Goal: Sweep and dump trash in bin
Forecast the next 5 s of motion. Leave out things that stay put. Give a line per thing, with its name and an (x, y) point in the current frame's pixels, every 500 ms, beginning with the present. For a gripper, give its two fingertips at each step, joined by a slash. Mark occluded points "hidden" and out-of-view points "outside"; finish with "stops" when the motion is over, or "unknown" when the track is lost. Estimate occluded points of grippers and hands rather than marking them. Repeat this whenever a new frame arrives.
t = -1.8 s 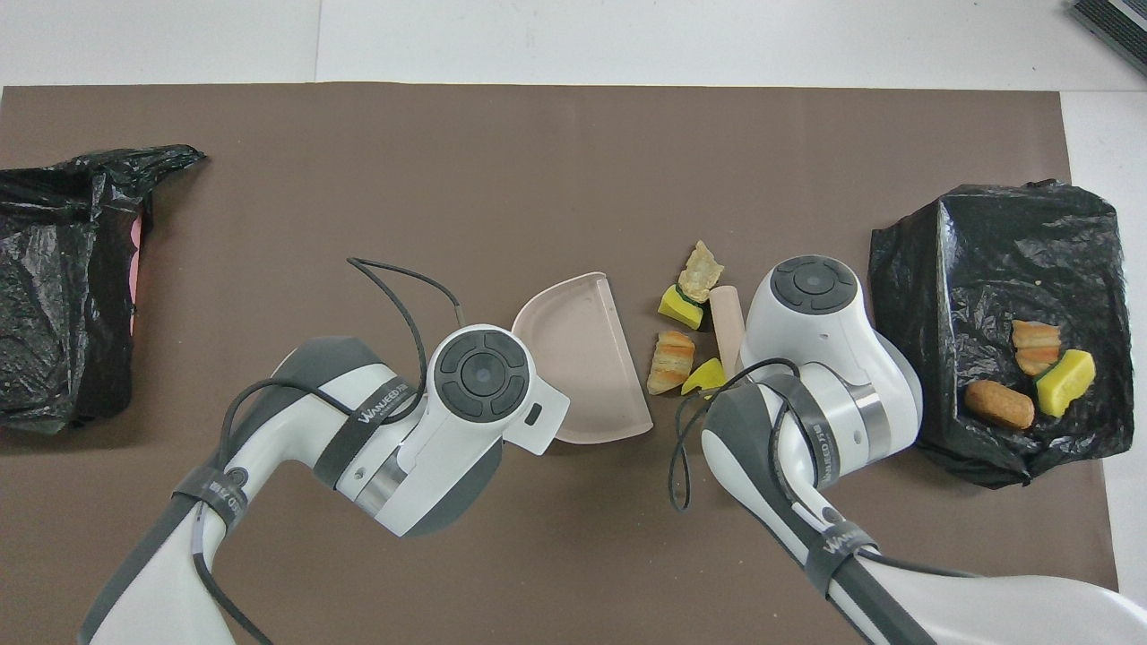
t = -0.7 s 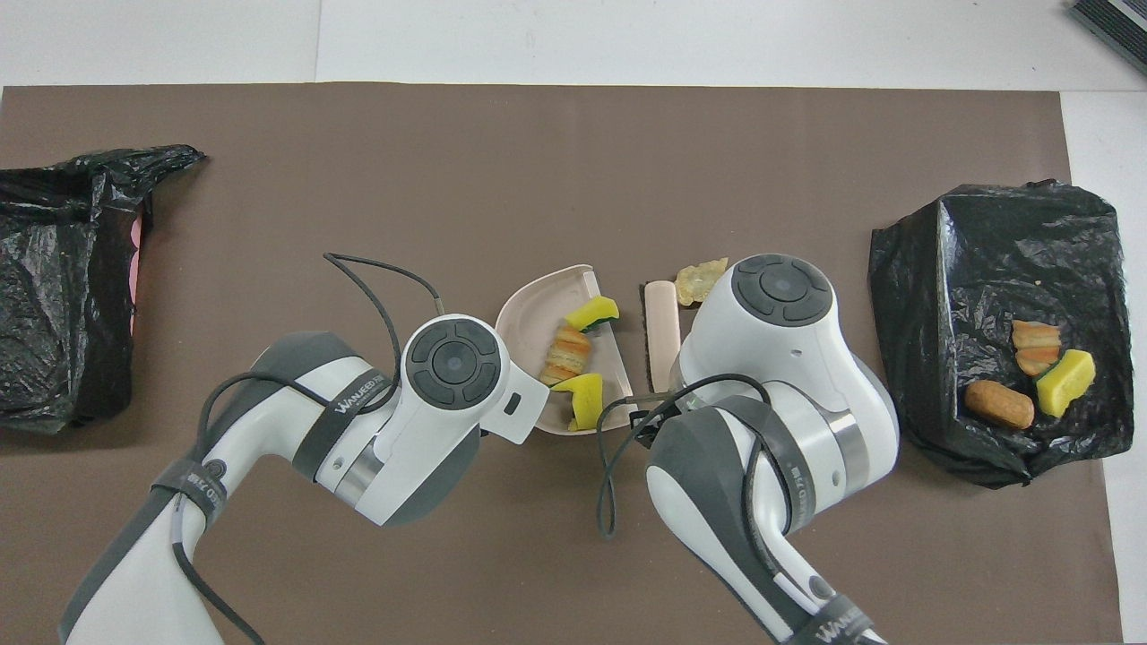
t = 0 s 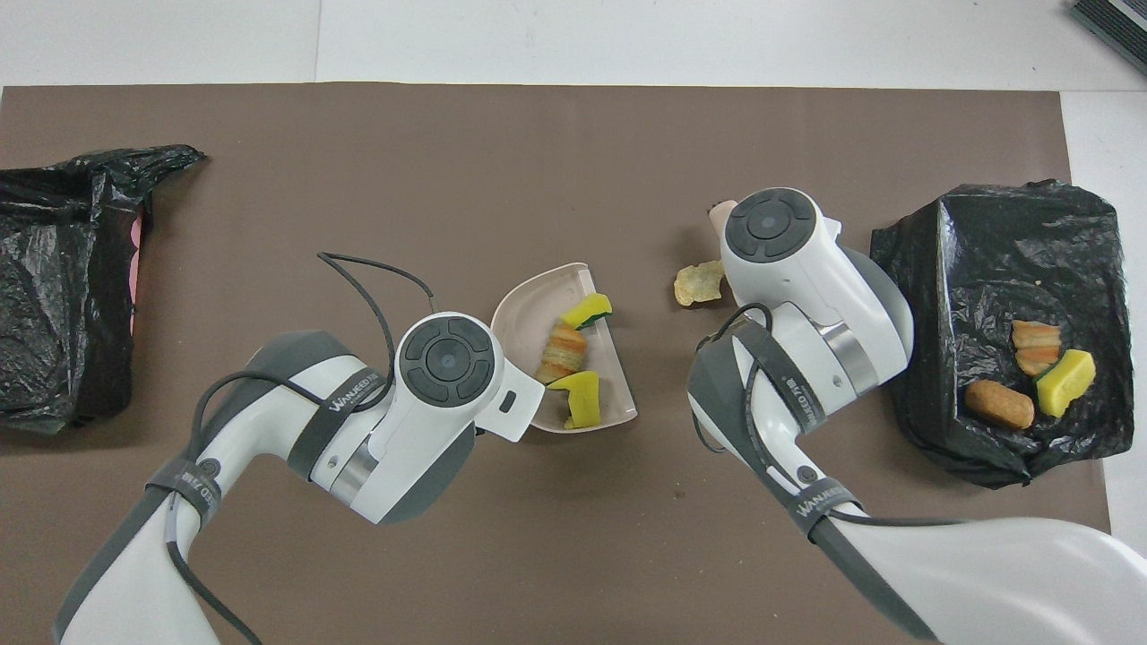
beige dustpan: (547, 355) (541, 353) (535, 355) (530, 358) (520, 360) (419, 318) (212, 263) (46, 236) (14, 231) hidden hidden
beige hand brush: (747, 301) (670, 357) (648, 363) (643, 359) (694, 369) (645, 458) (597, 540) (586, 555) stops
yellow and green sponge piece: (586, 310) (581, 310) (576, 315) (569, 321) (561, 322) (461, 278) (250, 219) (77, 187) (38, 183) hidden (11, 260)
yellow sponge piece: (575, 398) (571, 396) (562, 398) (553, 401) (541, 401) (440, 362) (231, 311) (60, 287) (23, 285) hidden (2, 371)
orange striped bread piece: (563, 353) (558, 353) (546, 356) (532, 360) (520, 362) (419, 323) (208, 269) (38, 240) (4, 235) hidden (54, 285)
pale cream food scrap: (701, 281) (632, 324) (600, 342) (576, 355) (566, 357) (467, 314) (260, 259) (89, 231) (50, 228) hidden (5, 319)
robot's left gripper: (461, 392)/(454, 370) (457, 393)/(450, 371) (453, 395)/(446, 373) (445, 393)/(439, 370) (418, 379)/(414, 356) (316, 338)/(312, 314) (84, 306)/(78, 279) outside outside outside outside
robot's right gripper: (785, 327)/(768, 336) (711, 395)/(694, 401) (638, 439)/(619, 441) (664, 420)/(644, 423) (694, 479)/(670, 478) (642, 578)/(619, 579) (599, 613)/(579, 612) (593, 621)/(573, 620) (601, 613)/(559, 611) (634, 513)/(562, 503) (717, 389)/(641, 374)

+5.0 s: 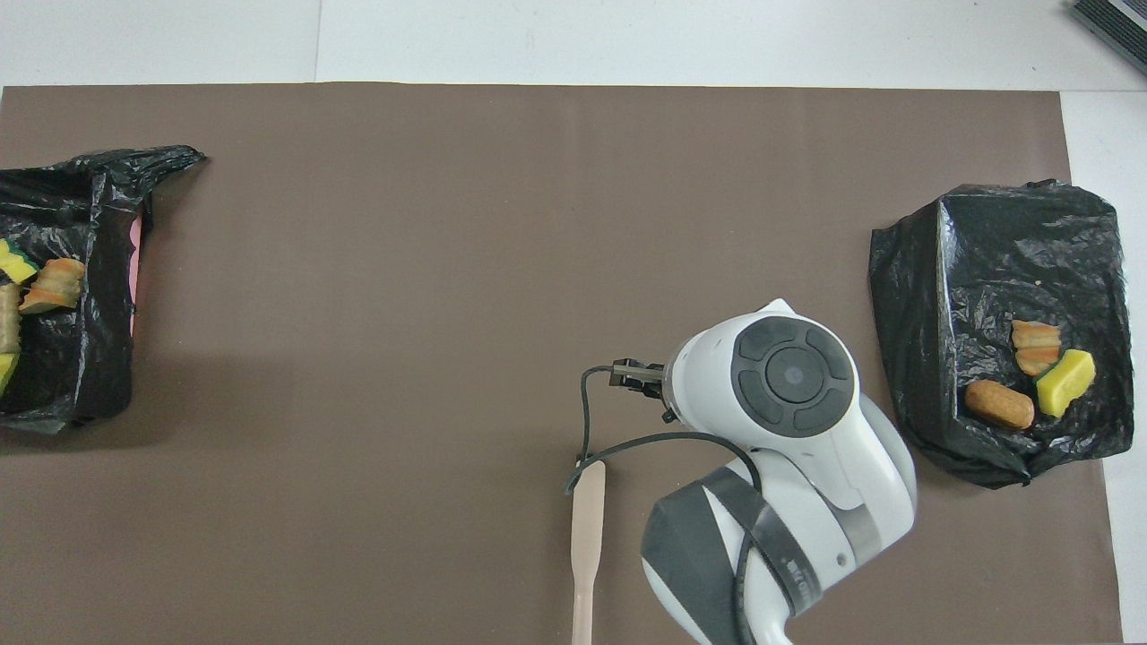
beige dustpan: hidden hidden (36, 247) (258, 233) (447, 229) (532, 225) (558, 221) (578, 238) (586, 247) stops
yellow and green sponge piece: (11, 260) (35, 246) hidden hidden hidden (36, 245) (36, 245) (36, 245) (36, 245) (36, 245) hidden
robot's left gripper: outside outside outside (200, 296)/(179, 275) (421, 322)/(396, 313) (537, 296)/(512, 293) (573, 305)/(550, 302) (588, 316)/(566, 314) (598, 307)/(536, 301) (490, 278)/(414, 273) (320, 302)/(231, 283)
robot's right gripper: (718, 387)/(642, 373) (811, 330)/(722, 320) (917, 311)/(819, 299) (968, 311)/(868, 291) (1083, 315)/(972, 305) outside/(1050, 313) (1137, 331)/(1034, 323) (1132, 343)/(1029, 335) (1132, 344)/(1029, 336) (1143, 343)/(1038, 335) (1143, 337)/(1036, 331)

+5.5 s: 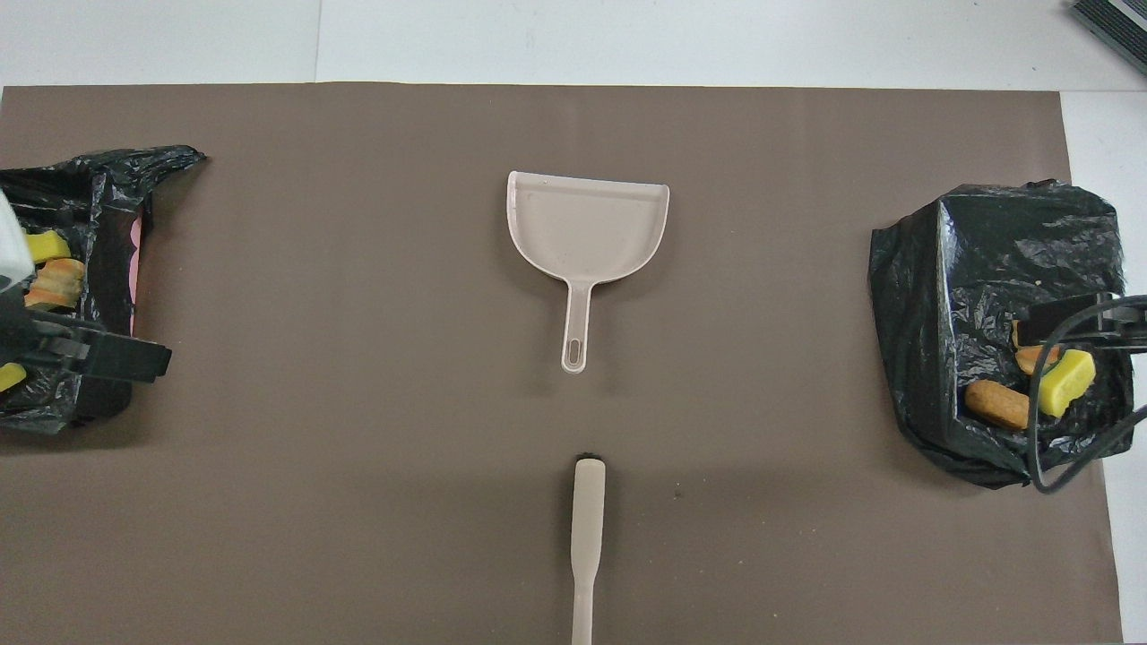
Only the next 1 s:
robot's left gripper: (145, 358)/(37, 334) (114, 310)/(6, 290) (106, 327)/outside

